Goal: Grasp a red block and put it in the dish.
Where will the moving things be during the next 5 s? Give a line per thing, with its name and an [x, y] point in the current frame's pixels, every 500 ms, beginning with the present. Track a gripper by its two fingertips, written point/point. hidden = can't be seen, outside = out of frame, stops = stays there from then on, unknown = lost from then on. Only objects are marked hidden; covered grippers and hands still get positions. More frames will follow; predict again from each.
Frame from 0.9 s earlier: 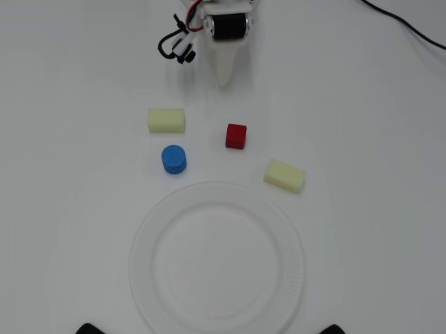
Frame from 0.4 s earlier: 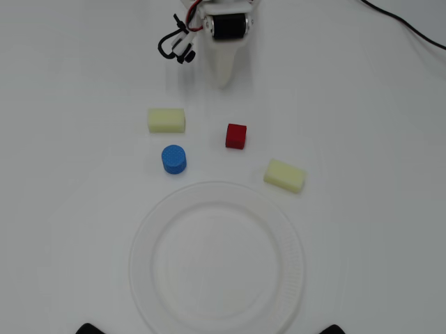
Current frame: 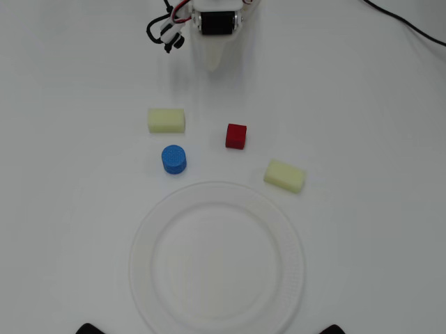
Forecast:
red block: [236, 136] [236, 136] [236, 136] [236, 136] [223, 144] [212, 174] [208, 216] [211, 227] [211, 240] stops
white robot gripper: [212, 70]/[213, 68] [233, 116]/[232, 109] [248, 160]/[241, 129] [244, 168]/[237, 136] [228, 167]/[223, 142] [216, 191]/[211, 171] [213, 233]/[208, 211] [215, 238]/[210, 215] [218, 236]/[212, 207] [229, 173]/[217, 145] [245, 88]/[229, 72]

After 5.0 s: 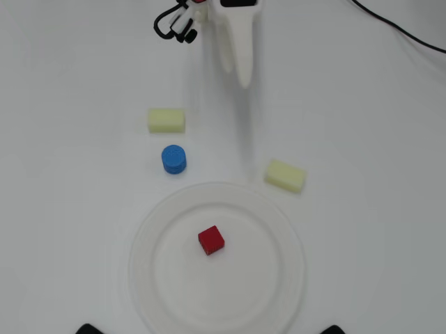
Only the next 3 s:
white robot gripper: [245, 88]/[229, 72] [239, 87]/[228, 76] [232, 87]/[227, 80] [226, 86]/[226, 83] stops

